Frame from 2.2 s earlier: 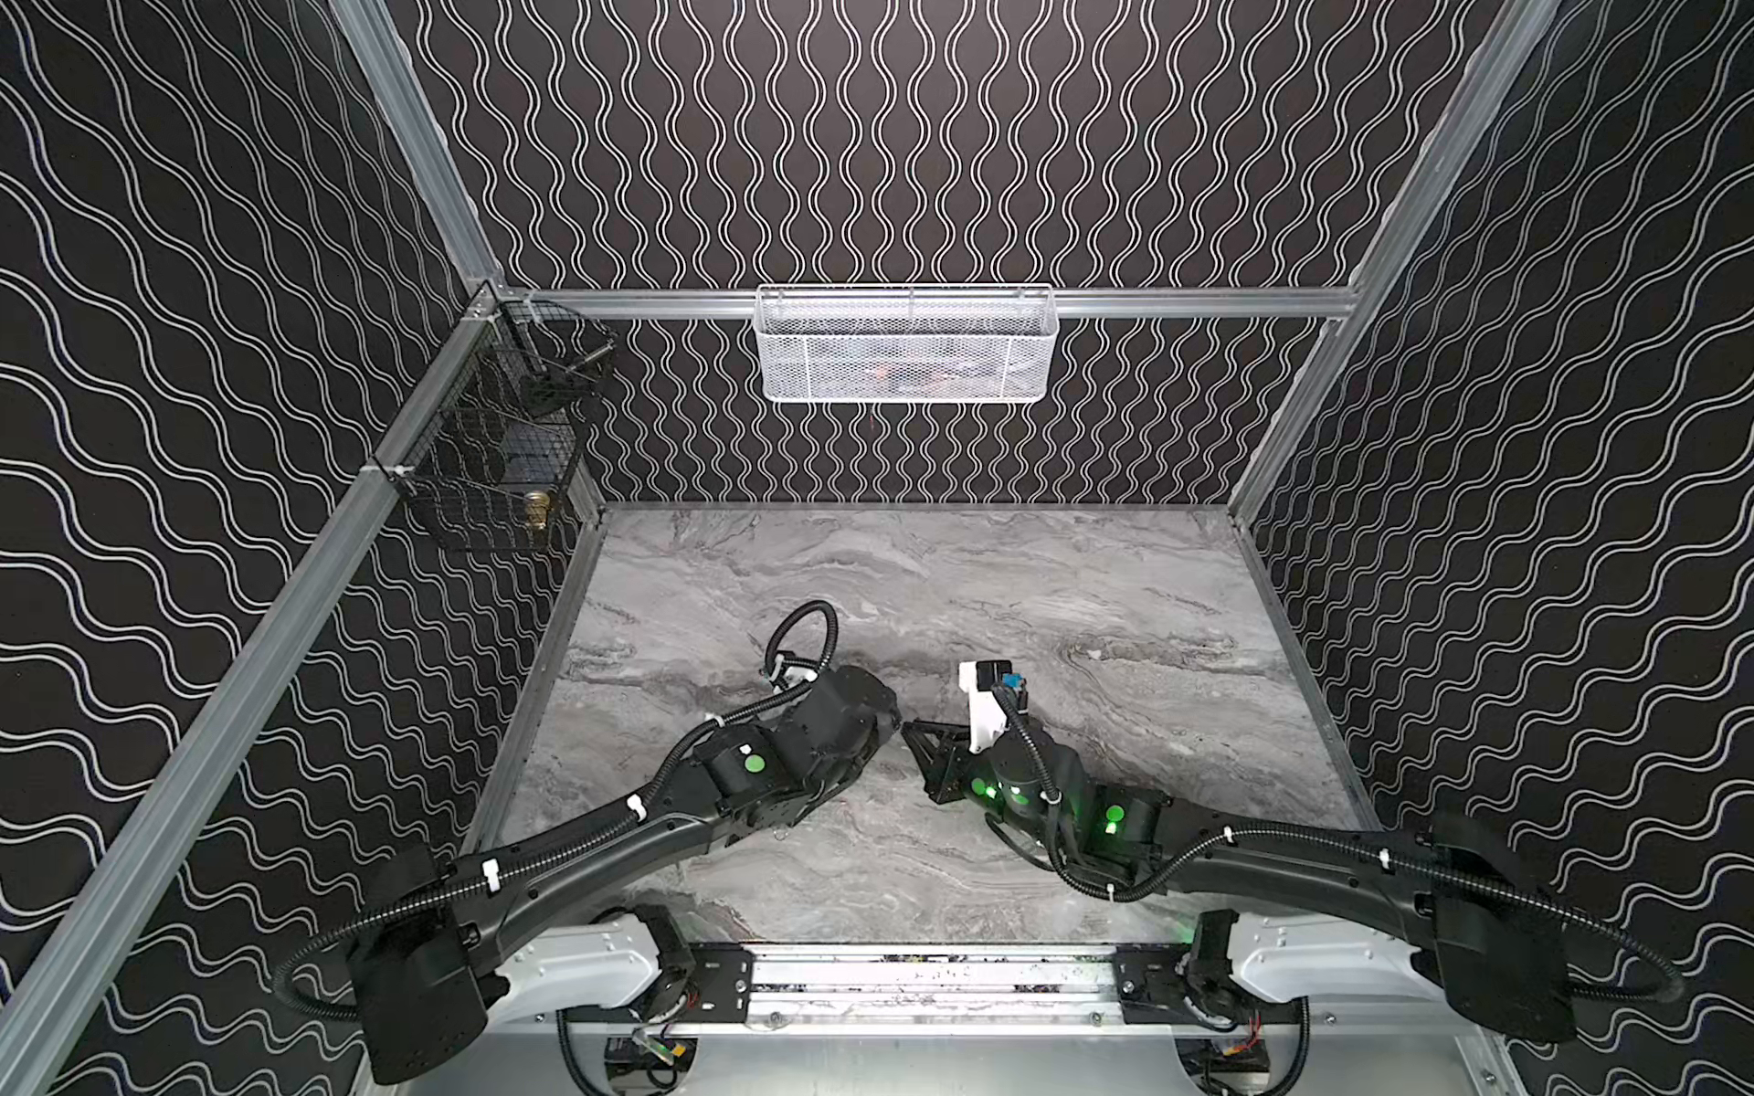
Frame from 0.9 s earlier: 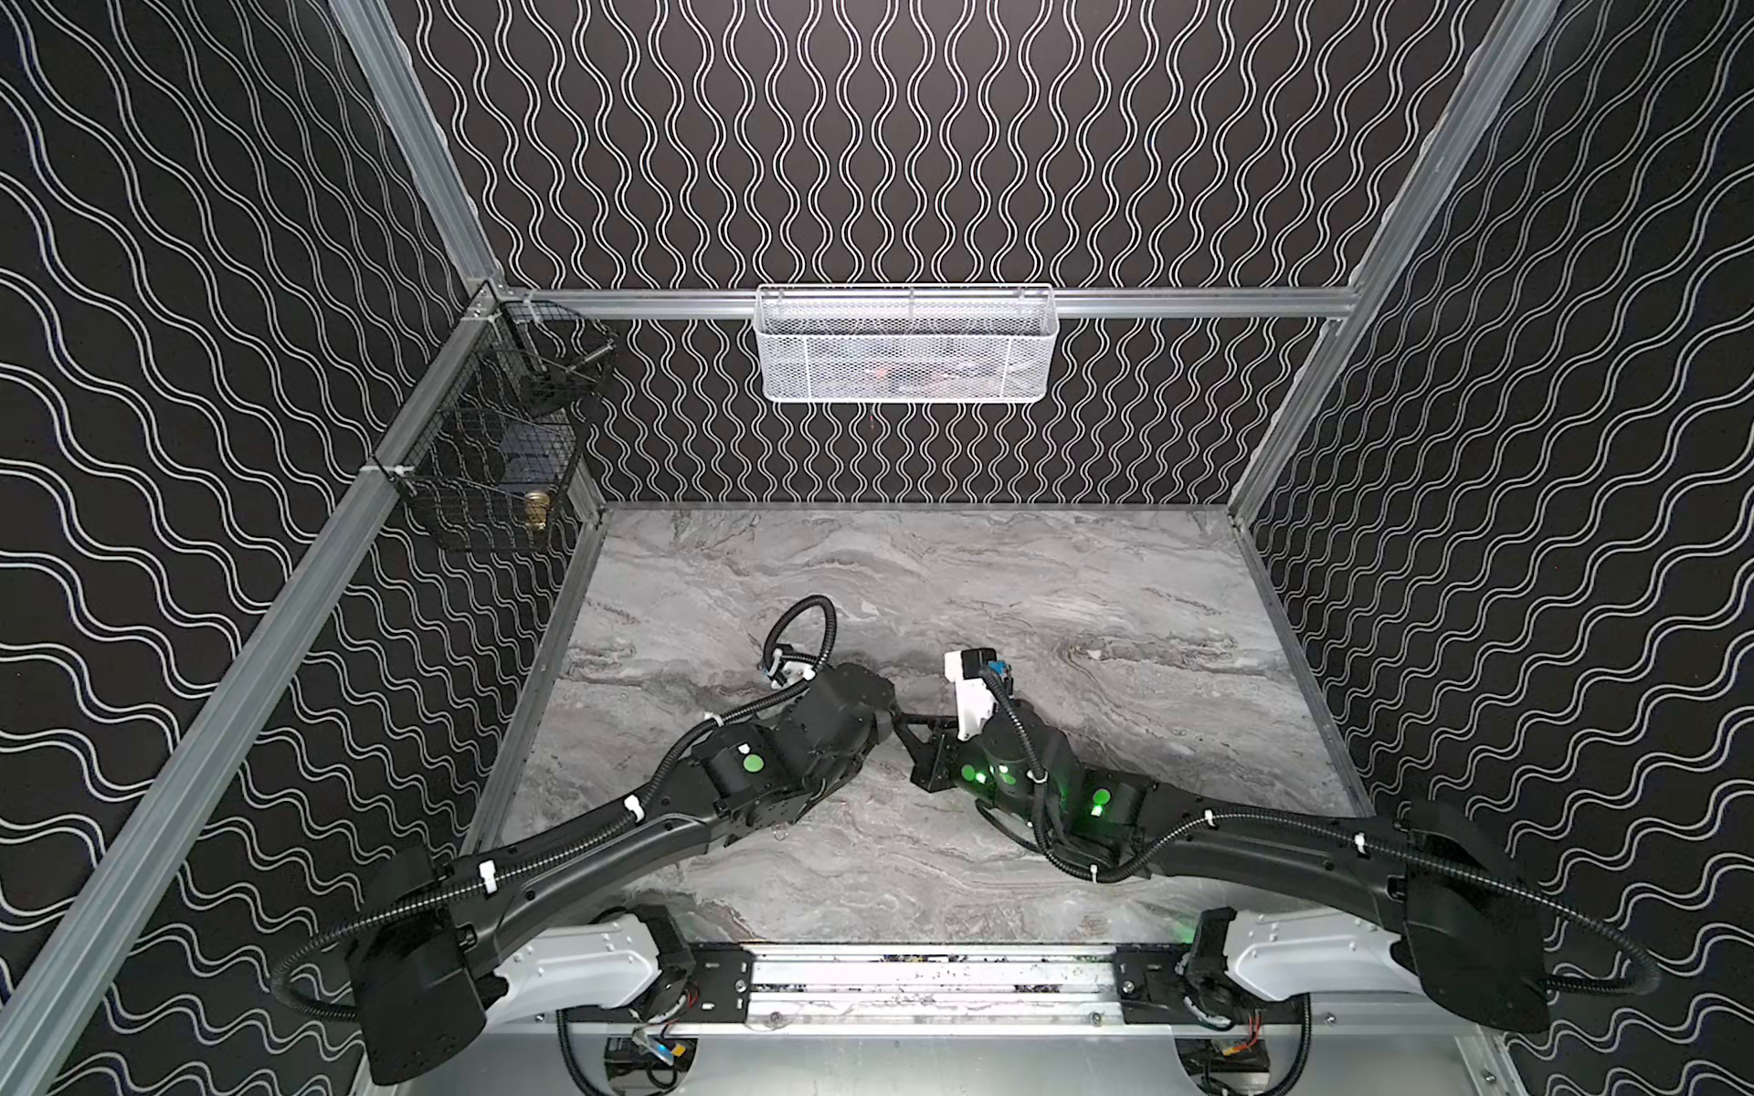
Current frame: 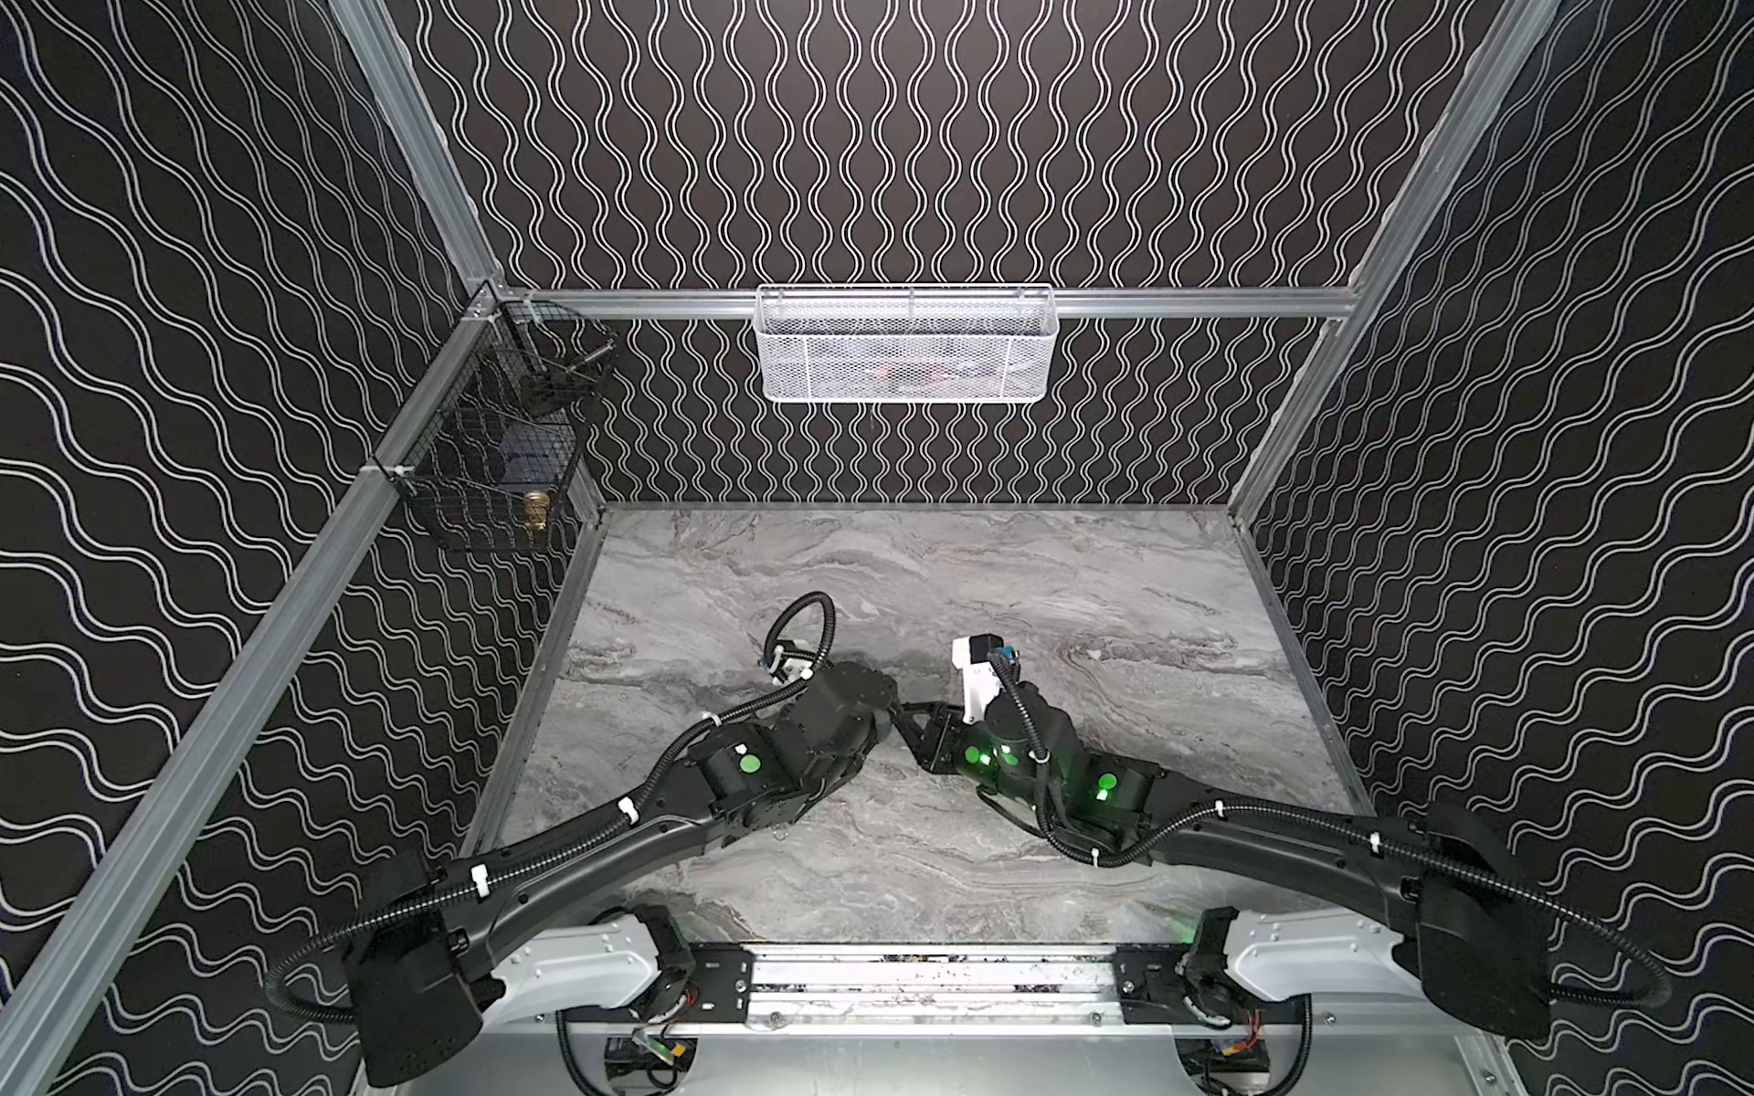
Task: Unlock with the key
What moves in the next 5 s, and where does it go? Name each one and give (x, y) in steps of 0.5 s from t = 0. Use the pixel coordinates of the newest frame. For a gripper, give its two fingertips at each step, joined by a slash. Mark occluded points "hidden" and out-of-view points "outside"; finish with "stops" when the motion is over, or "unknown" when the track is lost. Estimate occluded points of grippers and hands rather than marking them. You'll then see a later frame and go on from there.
robot's left gripper: (875, 703)/(892, 682) (874, 702)/(891, 682) (880, 703)/(896, 682) (893, 693)/(907, 672) (902, 695)/(913, 672) (913, 695)/(920, 672) (891, 690)/(906, 670) (846, 674)/(874, 670) (859, 700)/(885, 717) stops
robot's right gripper: (892, 709)/(902, 711) (892, 707)/(894, 708) (895, 710)/(896, 711) (906, 697)/(907, 698) (913, 695)/(914, 696) (921, 695)/(921, 697) (918, 689)/(925, 702) (932, 677)/(960, 688) (933, 681)/(976, 681) (883, 667)/(931, 654) (877, 662)/(931, 646)

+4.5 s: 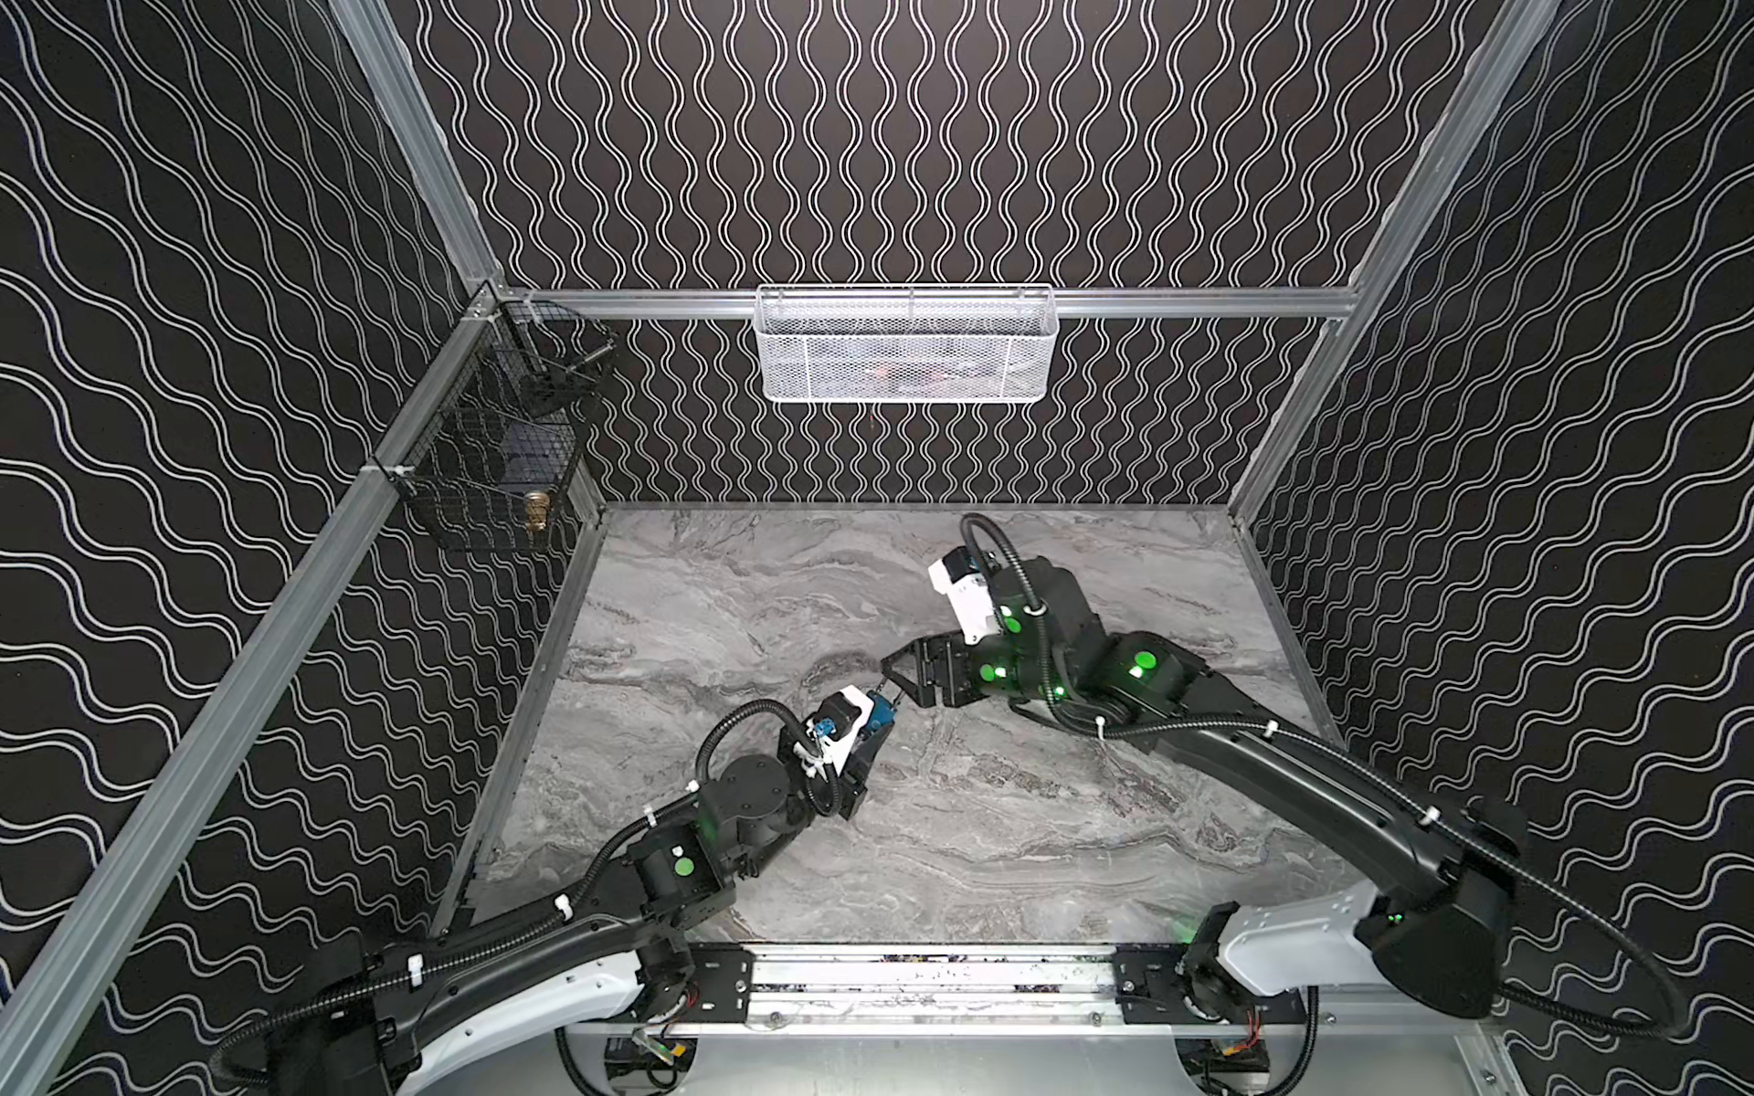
robot's left gripper: (866, 702)/(891, 723) (864, 700)/(889, 720) (860, 700)/(886, 720) (859, 703)/(884, 723) (861, 702)/(886, 722) (869, 678)/(896, 694) (895, 710)/(923, 715) (913, 723)/(940, 725) stops
robot's right gripper: (883, 667)/(931, 654) (877, 662)/(931, 646) (879, 657)/(934, 638) (891, 664)/(946, 643) (907, 673)/(960, 653) (963, 675)/(1020, 665) (1018, 687)/(1076, 696) (1041, 694)/(1094, 713) stops

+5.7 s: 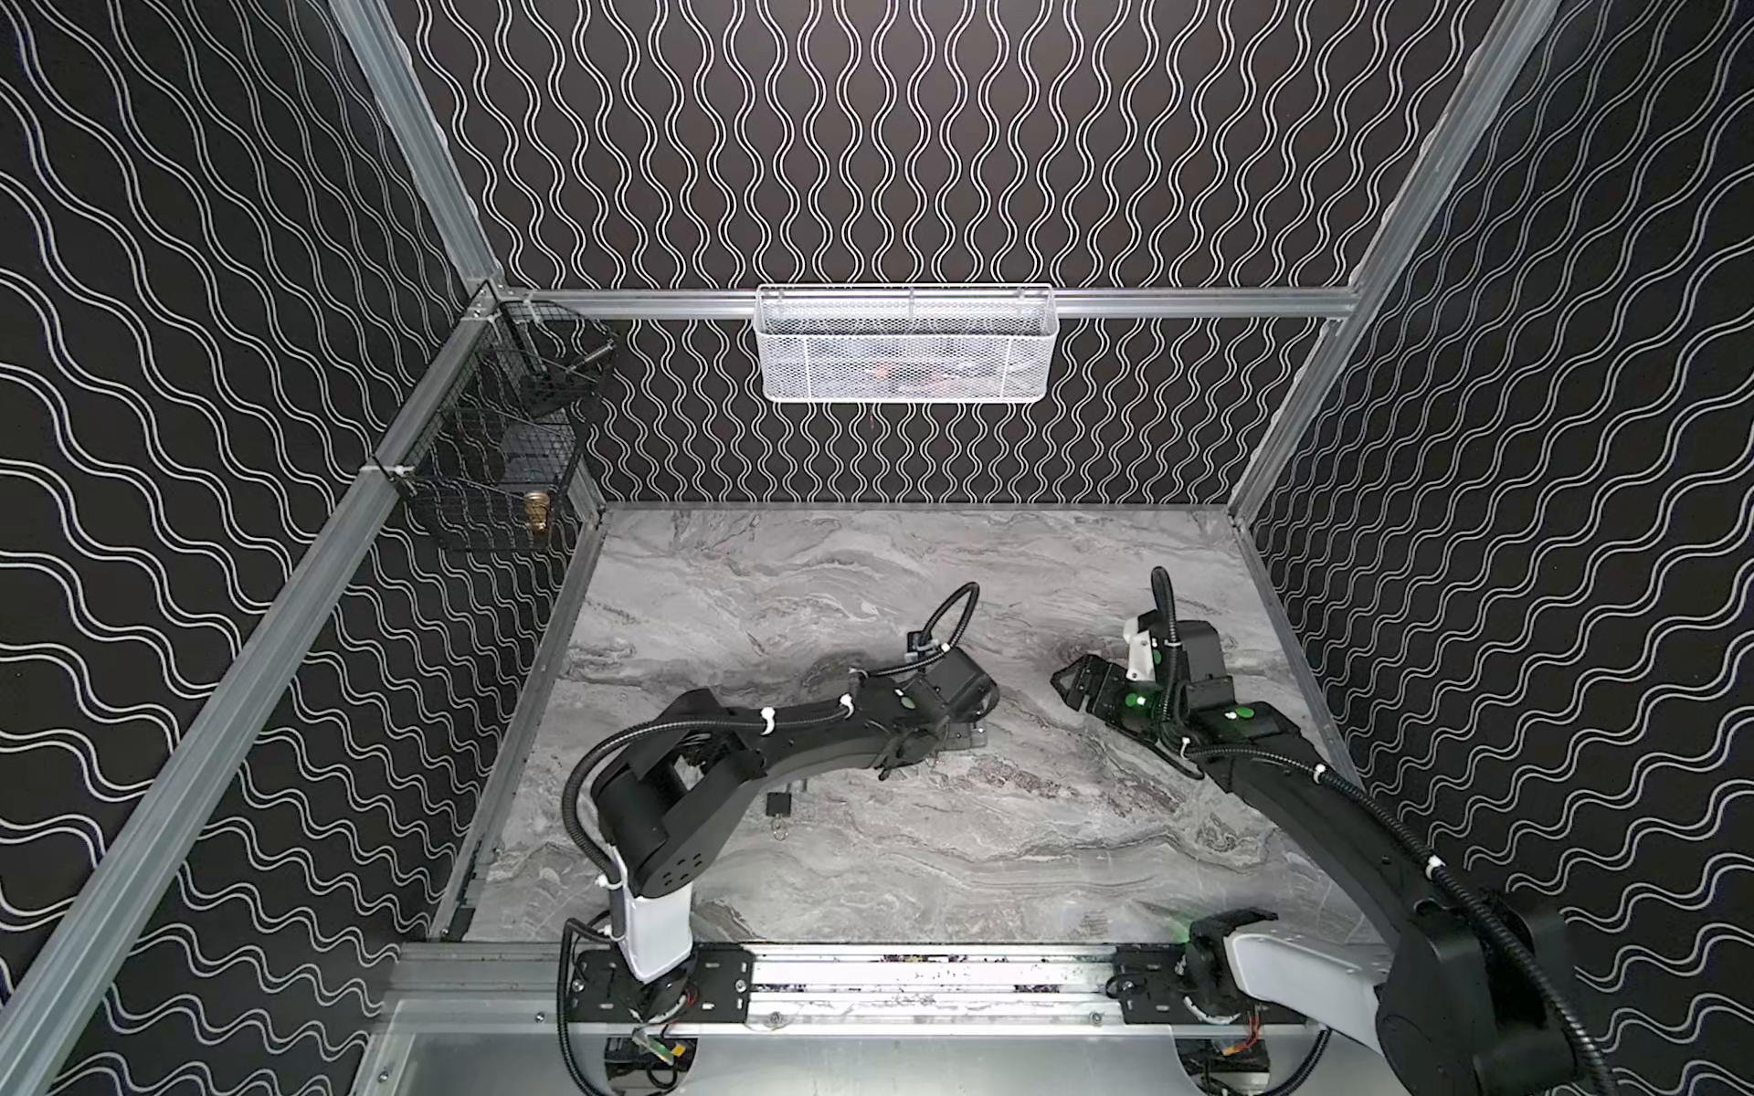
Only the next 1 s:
robot's left gripper: (904, 722)/(970, 717) (736, 630)/(804, 608) (635, 691)/(702, 678)
robot's right gripper: (1054, 679)/(1100, 704) (1140, 632)/(1209, 662) (1177, 654)/(1247, 681)

